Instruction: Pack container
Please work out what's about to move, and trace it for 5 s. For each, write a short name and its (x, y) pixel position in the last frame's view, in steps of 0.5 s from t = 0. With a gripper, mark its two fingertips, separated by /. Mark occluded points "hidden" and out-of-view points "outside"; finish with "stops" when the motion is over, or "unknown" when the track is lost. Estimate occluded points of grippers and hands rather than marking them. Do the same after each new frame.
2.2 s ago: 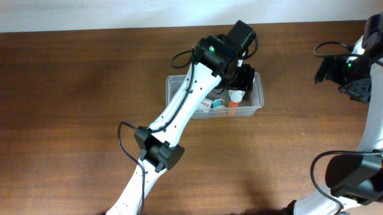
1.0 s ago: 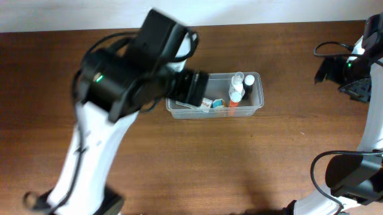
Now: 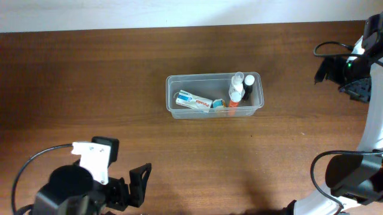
robot's left gripper: (114, 160)/(150, 167) (113, 165)/(149, 171) (132, 142)/(165, 156) (125, 143)/(156, 153) (124, 138)/(154, 147) (116, 142)/(147, 149) (117, 137)/(148, 145) (107, 130)/(141, 137) (107, 135)/(140, 140) stops

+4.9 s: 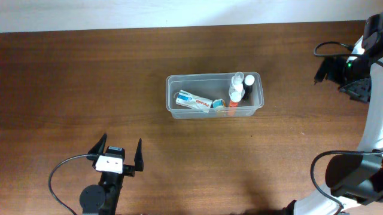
robot's right gripper: (316, 80)/(347, 96) (316, 80)/(347, 96) (316, 80)/(347, 96) (315, 79)/(346, 94) (301, 84)/(340, 91) (306, 116)/(347, 122) (283, 132)/(316, 132) (268, 135)/(298, 128) (264, 133)/(294, 125) (254, 136)/(283, 127) (254, 137)/(282, 128)

